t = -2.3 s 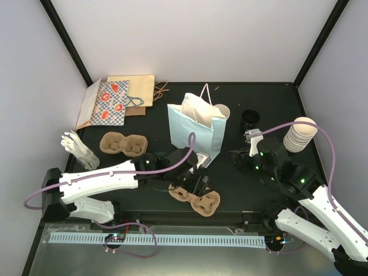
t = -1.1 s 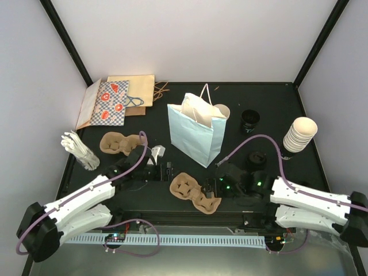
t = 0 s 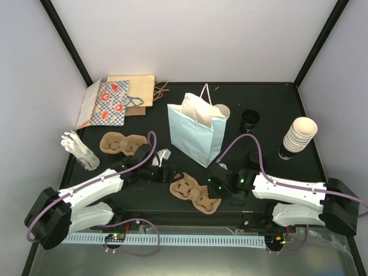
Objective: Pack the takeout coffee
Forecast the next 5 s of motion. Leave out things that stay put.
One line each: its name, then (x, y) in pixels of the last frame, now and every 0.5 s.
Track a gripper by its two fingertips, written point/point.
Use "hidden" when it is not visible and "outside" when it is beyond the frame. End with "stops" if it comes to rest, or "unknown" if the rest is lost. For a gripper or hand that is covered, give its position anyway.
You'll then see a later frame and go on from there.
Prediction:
brown pulp cup carrier: (195, 193) (195, 193) (195, 193) (199, 191) (207, 188) (210, 186) (211, 187) (211, 187) (212, 186) (214, 186) (217, 181)
robot's left gripper: (169, 176)/(183, 176) (170, 177)/(182, 177) (171, 180)/(183, 180) (171, 180)/(183, 180) (171, 181)/(183, 181) (177, 186)/(185, 185) (185, 191)/(190, 190) (189, 194)/(194, 194) (188, 191)/(195, 191) (180, 183)/(189, 184) (168, 164)/(178, 166)
robot's right gripper: (211, 191)/(211, 191) (219, 172)/(219, 172) (208, 198)/(208, 198) (215, 199)/(215, 199) (227, 176)/(228, 176) (214, 178)/(224, 175) (209, 186)/(221, 183) (208, 188)/(221, 184) (208, 188)/(219, 185) (209, 187)/(217, 185) (214, 182)/(223, 180)

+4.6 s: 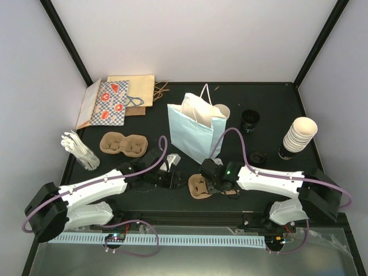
brown pulp cup carrier: (214, 186) (218, 179) (226, 161) (225, 133) (223, 105) (221, 97) (209, 101) (193, 109) (177, 116) (169, 120) (167, 121)
light blue paper bag: (197, 130) (197, 130) (197, 130) (197, 130) (197, 130) (195, 130) (191, 135) (186, 142) (182, 149) (179, 152) (177, 152)
robot's left gripper: (178, 181)/(187, 183) (164, 156)/(174, 157) (153, 123)/(164, 123) (157, 97)/(170, 99) (171, 89)/(183, 96) (174, 101)/(184, 109) (175, 102)/(176, 103) (166, 116)/(166, 116) (161, 130)/(161, 130) (157, 130)/(162, 131) (148, 129)/(163, 132)
robot's right gripper: (210, 186)/(218, 184) (215, 179)/(224, 177) (222, 163)/(231, 161) (231, 131)/(241, 130) (226, 105)/(234, 106) (226, 97)/(233, 99) (220, 101)/(227, 102) (206, 104)/(213, 105) (182, 116)/(187, 117) (177, 121)/(181, 122) (175, 122)/(179, 123)

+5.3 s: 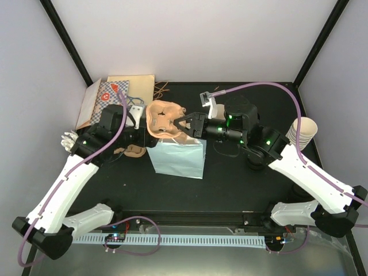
light blue paper bag: (177, 152) (176, 151) (176, 151) (176, 151) (175, 152) (174, 153) (174, 153) (171, 151) (170, 147) (171, 140) (171, 135)
robot's left gripper: (143, 127)/(162, 132) (137, 118)/(159, 125) (145, 121)/(164, 128) (146, 129)/(162, 134) (150, 130)/(153, 131) (147, 129)/(153, 131) (147, 125)/(163, 130) (148, 129)/(153, 130) (150, 127)/(150, 127) (147, 122)/(147, 122) (148, 123)/(148, 123)

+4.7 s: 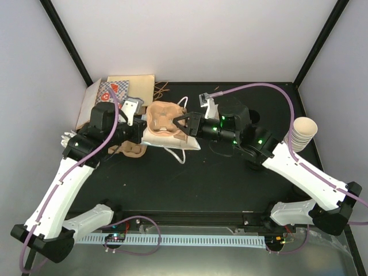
brown pulp cup carrier: (167, 121) (163, 129) (166, 130) (169, 131) (173, 133) (177, 135) (177, 137) (175, 142) (176, 142) (178, 143) (185, 146)
light blue paper bag: (171, 135) (171, 136) (171, 135) (172, 134) (173, 134) (174, 136) (174, 138) (174, 140) (177, 139) (178, 141) (184, 148)
robot's left gripper: (147, 123)/(147, 123) (148, 123)/(148, 124) (148, 126)/(149, 126) (149, 127)/(149, 127) (149, 128)/(150, 128) (150, 131)/(151, 131) (153, 135)/(153, 135) (153, 135)/(153, 135) (156, 139)/(157, 139) (159, 143)/(159, 143) (164, 145)/(164, 145)
robot's right gripper: (174, 120)/(179, 122) (170, 131)/(175, 132) (175, 132)/(180, 133) (175, 132)/(181, 132) (180, 134)/(186, 134) (184, 136)/(191, 136) (184, 137)/(192, 137) (181, 142)/(189, 141) (183, 140)/(191, 138) (184, 140)/(192, 138) (190, 139)/(198, 136)

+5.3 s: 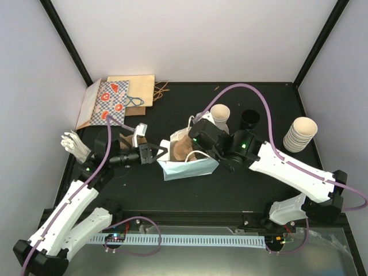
brown pulp cup carrier: (190, 148) (193, 158) (197, 165) (199, 168) (199, 169) (200, 169) (201, 169) (203, 167) stops
light blue paper bag: (189, 154) (197, 155) (202, 159) (205, 161) (205, 162) (205, 163) (205, 164) (207, 162) (210, 163) stops
robot's left gripper: (166, 150)/(166, 150) (163, 155)/(168, 155) (155, 136)/(164, 142) (167, 133)/(177, 148) (179, 135)/(188, 154) (190, 134)/(196, 148) (196, 132)/(202, 141) (194, 130)/(198, 133) (198, 137)/(203, 143) (192, 133)/(199, 147) (195, 134)/(205, 141)
robot's right gripper: (195, 139)/(204, 136) (195, 151)/(204, 148) (198, 160)/(206, 156) (201, 162)/(208, 158) (200, 163)/(207, 158) (201, 163)/(208, 159) (201, 164)/(208, 160) (203, 163)/(210, 159) (206, 162)/(214, 158) stops

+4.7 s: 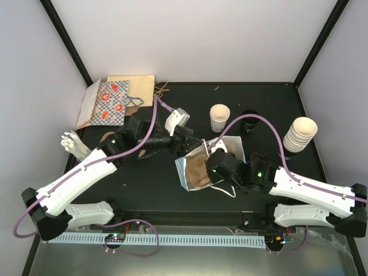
robot's left gripper: (192, 132)/(201, 142) (195, 130)/(205, 136) (201, 131)/(211, 137) (194, 138)/(205, 145) (189, 142)/(200, 149) (182, 139)/(193, 145) (179, 136)/(187, 140) (177, 136)/(185, 139) (177, 136)/(184, 139) (184, 139)/(190, 142) (186, 140)/(191, 142)

